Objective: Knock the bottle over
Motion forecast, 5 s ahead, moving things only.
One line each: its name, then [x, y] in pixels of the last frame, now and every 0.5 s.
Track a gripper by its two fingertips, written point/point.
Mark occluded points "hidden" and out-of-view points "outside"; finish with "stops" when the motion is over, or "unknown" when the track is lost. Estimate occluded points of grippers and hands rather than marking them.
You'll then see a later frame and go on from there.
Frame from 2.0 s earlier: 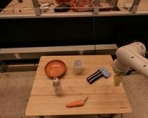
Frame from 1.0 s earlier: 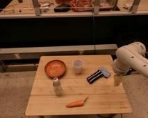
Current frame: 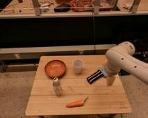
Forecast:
robot's right gripper: [108, 86]/[103, 69] [100, 87]/[94, 70] [95, 89]/[88, 72] [88, 91]/[81, 74] [86, 92]/[79, 75] [85, 93]/[77, 76] [84, 94]/[76, 77] [84, 95]/[75, 79] [83, 97]/[74, 80] [83, 98]/[74, 81] [82, 99]/[73, 82]

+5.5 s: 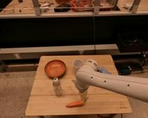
clear plastic bottle: [57, 87] [57, 87] [57, 87] [57, 87] [57, 87] [57, 87] [57, 87] [57, 87] [57, 87] [56, 87] [53, 86]
robot's right gripper: [82, 99]/[73, 83] [82, 100]/[73, 84] [81, 100]/[72, 84] [80, 100]/[70, 84] [78, 100]/[69, 84] [77, 99]/[67, 85] [75, 99]/[65, 86] [73, 99]/[64, 87] [70, 96]/[64, 89] [61, 93]/[60, 92] [57, 91]/[56, 91]

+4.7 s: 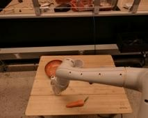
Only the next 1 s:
clear plastic bottle: [55, 86] [52, 86] [51, 86]
robot's right gripper: [58, 92]/[57, 91] [56, 91]/[55, 90] [54, 92]/[53, 91]

